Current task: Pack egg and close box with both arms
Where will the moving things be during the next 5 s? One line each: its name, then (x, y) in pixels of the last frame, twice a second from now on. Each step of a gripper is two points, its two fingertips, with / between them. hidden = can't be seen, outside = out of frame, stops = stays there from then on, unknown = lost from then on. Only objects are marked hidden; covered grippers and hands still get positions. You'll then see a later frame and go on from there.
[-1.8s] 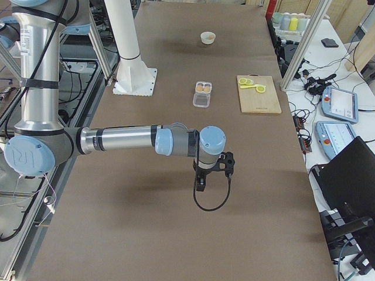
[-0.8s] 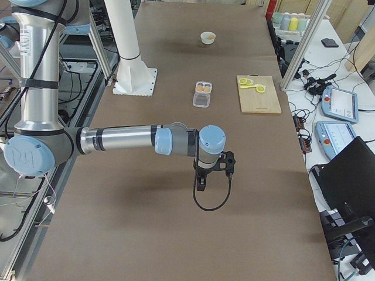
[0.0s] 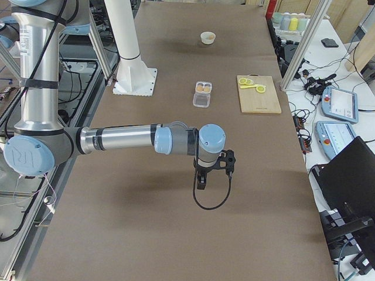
robot's left gripper: outside/(205, 1) outside/(205, 1) outside/(205, 1) outside/(206, 1) outside/(206, 0) outside (220, 6)/(219, 10) (218, 20)/(217, 24) (213, 28)/(213, 32) (211, 32)/(210, 37) (209, 35)/(208, 39)
robot's right gripper: (201, 164)/(200, 185) (201, 164)/(200, 184) (201, 164)/(200, 184) (202, 164)/(201, 184) (202, 162)/(201, 183) (203, 161)/(202, 181) (205, 158)/(205, 178) stops

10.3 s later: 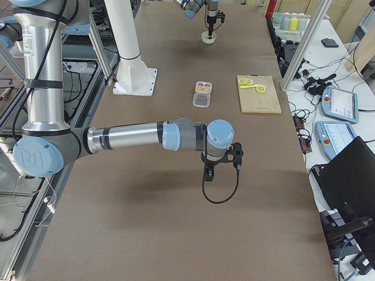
brown egg: (211, 37) (211, 35) (211, 32) (210, 38) (207, 53) (204, 68) (204, 75) (203, 80) (202, 81) stops
robot's left gripper: (209, 37)/(208, 41) (206, 34)/(205, 38) (206, 31)/(206, 34) (214, 34)/(216, 36) (211, 53)/(214, 54) (201, 69)/(204, 69) (200, 79)/(202, 79) (201, 81)/(204, 80) (200, 82)/(203, 81) (199, 81)/(202, 80) (197, 75)/(201, 73)

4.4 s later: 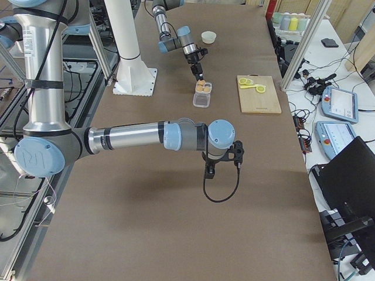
robot's left gripper: (199, 81)/(202, 80) (197, 76)/(201, 74) (201, 73)/(205, 71) (205, 72)/(209, 71) (207, 73)/(207, 73) stops
robot's right gripper: (209, 152)/(208, 173) (209, 151)/(208, 172) (210, 147)/(210, 167) (213, 131)/(215, 151) (219, 106)/(221, 126) (214, 85)/(212, 102) (211, 79)/(208, 94) (210, 84)/(207, 100) (205, 87)/(203, 102) (202, 94)/(200, 109) (201, 96)/(198, 110)

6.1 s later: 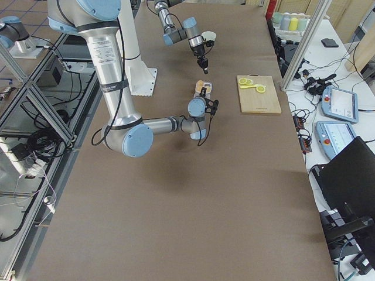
robot's right gripper: (203, 93)/(199, 107) (203, 97)/(199, 110) (203, 99)/(199, 111) (203, 99)/(199, 110) (202, 99)/(199, 110) (202, 99)/(198, 109) (202, 99)/(199, 109) (202, 99)/(199, 109) stops

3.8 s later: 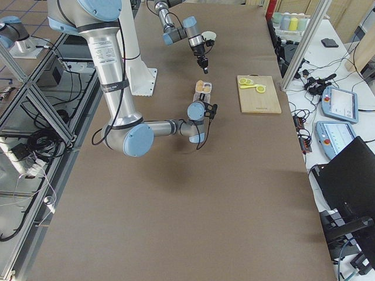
robot's left gripper: (207, 74)/(207, 74) (207, 74)/(207, 74) (207, 74)/(207, 74) (207, 74)/(207, 74) (207, 74)/(207, 74) (207, 74)/(207, 74) (206, 73)/(206, 73) (206, 73)/(206, 73) (207, 75)/(207, 75) (209, 78)/(209, 78) (210, 81)/(210, 81)
robot's right gripper: (202, 99)/(199, 108) (202, 100)/(199, 109) (202, 102)/(200, 108) (202, 103)/(200, 107) (202, 103)/(201, 107) (202, 103)/(201, 107) (202, 105)/(202, 105) (202, 105)/(202, 105) (202, 104)/(202, 104) stops

